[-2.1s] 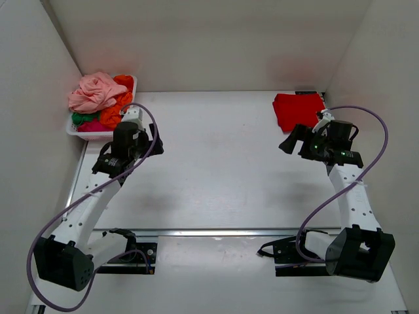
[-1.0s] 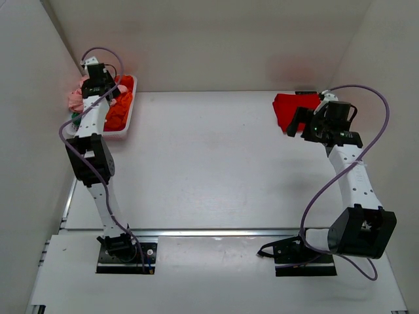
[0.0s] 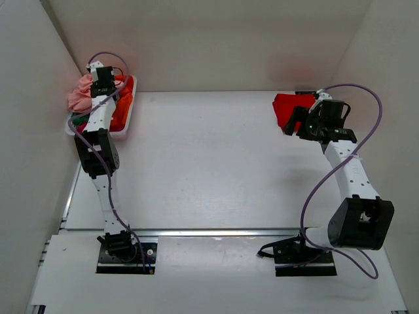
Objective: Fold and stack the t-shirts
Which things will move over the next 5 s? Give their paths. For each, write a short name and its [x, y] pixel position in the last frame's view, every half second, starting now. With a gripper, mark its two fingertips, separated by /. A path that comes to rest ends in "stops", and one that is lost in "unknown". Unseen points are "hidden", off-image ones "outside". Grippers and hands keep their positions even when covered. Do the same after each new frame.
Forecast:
orange t-shirt: [117, 103] [117, 103] [117, 103] [114, 96] [124, 94] [162, 135] [185, 177] [185, 177] [191, 176] [197, 175] [204, 174]
light pink t-shirt: [94, 94] [85, 101] [88, 103] stops
robot's left gripper: [106, 99]/[108, 98] [91, 81]/[107, 73] [98, 101]/[117, 93] [121, 104]/[121, 104] [113, 16]/[113, 16] [158, 85]/[160, 84] [164, 153]/[170, 151] [138, 164]/[151, 161] [133, 166]/[146, 162] [148, 169]/[161, 167] [160, 163]/[160, 163]
robot's right gripper: [284, 129]/[300, 133] [284, 128]/[296, 131] [284, 131]/[296, 133] [285, 131]/[297, 134] [288, 131]/[300, 133] [284, 135]/[297, 138] [239, 159]/[241, 158] [190, 218]/[200, 212] [188, 219]/[188, 219] [233, 189]/[233, 189] [248, 185]/[248, 185]

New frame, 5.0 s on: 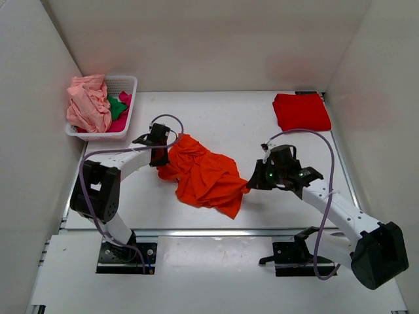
orange t-shirt: [204, 176] [203, 116] [180, 132] [204, 154] [204, 154] [204, 154] [204, 155] [204, 156] [194, 158] [194, 145] [195, 133]
robot's left gripper: [160, 163]/[160, 163] [103, 84]/[103, 84] [103, 59]/[103, 59] [146, 119]/[163, 117] [159, 167]/[178, 167] [167, 187]/[182, 187] [175, 186]/[175, 186] [165, 127]/[165, 127] [167, 140]/[167, 140] [164, 146]/[164, 146] [123, 80]/[123, 80]
robot's right gripper: [248, 185]/[248, 185] [304, 130]/[304, 130] [292, 143]/[292, 143] [276, 167]/[277, 168] [265, 176]/[272, 178] [266, 177]/[279, 180] [247, 178]/[258, 178] [248, 174]/[256, 175] [225, 201]/[232, 198] [205, 226]/[205, 226] [282, 128]/[282, 128]

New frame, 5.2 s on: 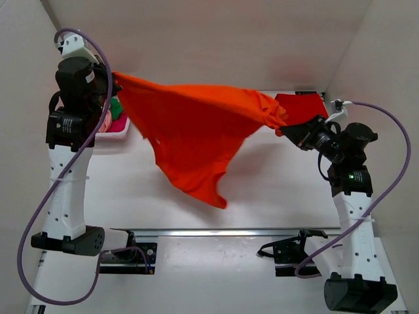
orange t-shirt: [196, 127] [202, 138] [198, 147] [191, 154] [188, 150] [188, 150] [188, 149] [189, 146] [192, 144] stops
robot's left gripper: [116, 69]/[116, 69] [105, 72]/[105, 72] [89, 73]/[89, 73] [153, 71]/[167, 68] [140, 106]/[158, 102] [135, 184]/[153, 181] [132, 189]/[151, 184] [135, 184]/[154, 180] [144, 195]/[162, 193] [145, 212]/[160, 208] [153, 198]/[153, 198]
robot's right gripper: [282, 128]/[282, 128] [295, 126]/[295, 126] [299, 127]/[299, 127] [268, 112]/[272, 115] [257, 123]/[269, 125] [249, 186]/[262, 188] [249, 187]/[249, 187] [270, 146]/[270, 146] [268, 149]/[274, 151] [270, 152]/[276, 153] [268, 155]/[274, 157]

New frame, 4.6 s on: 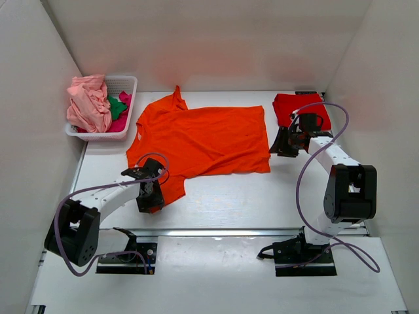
orange t-shirt: [192, 144] [192, 143] [192, 143] [192, 143] [192, 143] [197, 132] [207, 103] [187, 132] [210, 121] [194, 63] [200, 98]
robot's left gripper: [148, 211]/[160, 207] [151, 196]/[151, 196] [152, 196]/[152, 196] [152, 196]/[152, 196] [153, 196]/[153, 196] [141, 162]/[141, 162] [109, 59]/[109, 59] [96, 34]/[96, 34] [148, 62]/[148, 62] [109, 2]/[109, 2] [107, 49]/[107, 49]
robot's right gripper: [270, 152]/[276, 154] [267, 155]/[273, 157] [261, 157]/[268, 159] [263, 155]/[266, 156] [261, 157]/[266, 158] [266, 149]/[266, 149] [309, 89]/[309, 89] [302, 80]/[302, 80] [280, 63]/[280, 63] [293, 39]/[293, 39] [315, 68]/[315, 68]

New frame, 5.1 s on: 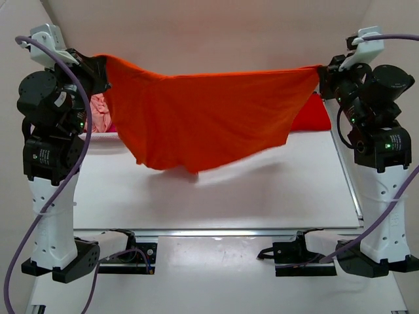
orange t-shirt: [204, 114] [207, 134] [208, 80] [206, 97] [212, 160] [213, 151] [203, 76] [193, 113] [203, 135] [213, 98] [200, 101]
robot's left gripper: [107, 46]/[107, 46] [136, 44]/[136, 44] [140, 25]/[140, 25] [139, 115]/[139, 115] [164, 186]/[164, 186] [162, 156]/[162, 156] [130, 35]/[130, 35] [104, 67]/[104, 67] [128, 44]/[128, 44] [135, 24]/[135, 24] [136, 90]/[136, 90]
robot's right gripper: [319, 68]/[319, 68] [289, 72]/[289, 72] [290, 45]/[290, 45] [285, 107]/[285, 107] [276, 157]/[276, 157] [275, 148]/[275, 148] [301, 60]/[301, 60] [296, 97]/[296, 97] [303, 62]/[303, 62] [301, 40]/[301, 40] [298, 101]/[298, 101]

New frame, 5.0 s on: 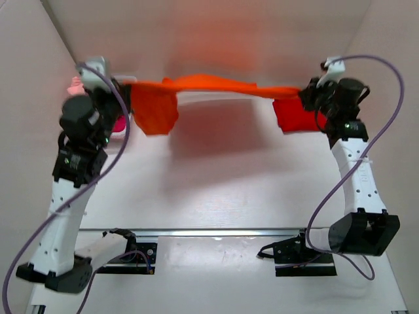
orange t-shirt: [198, 95] [213, 145] [211, 140] [196, 122] [204, 91] [208, 91] [208, 126] [210, 167] [211, 175] stops
robot's left gripper: [133, 78]/[133, 78] [152, 167]/[152, 167] [119, 89]/[119, 89] [107, 45]/[107, 45] [140, 32]/[140, 32] [118, 4]/[118, 4] [157, 148]/[157, 148] [163, 185]/[163, 185] [163, 185]/[163, 185] [158, 170]/[158, 170] [158, 163]/[158, 163]
robot's right gripper: [299, 94]/[299, 94] [292, 147]/[292, 147] [314, 104]/[314, 104] [320, 75]/[320, 75] [292, 56]/[292, 56] [306, 40]/[306, 40] [287, 129]/[287, 129] [276, 180]/[276, 180] [284, 188]/[284, 188] [283, 194]/[283, 194] [284, 195]/[284, 195]

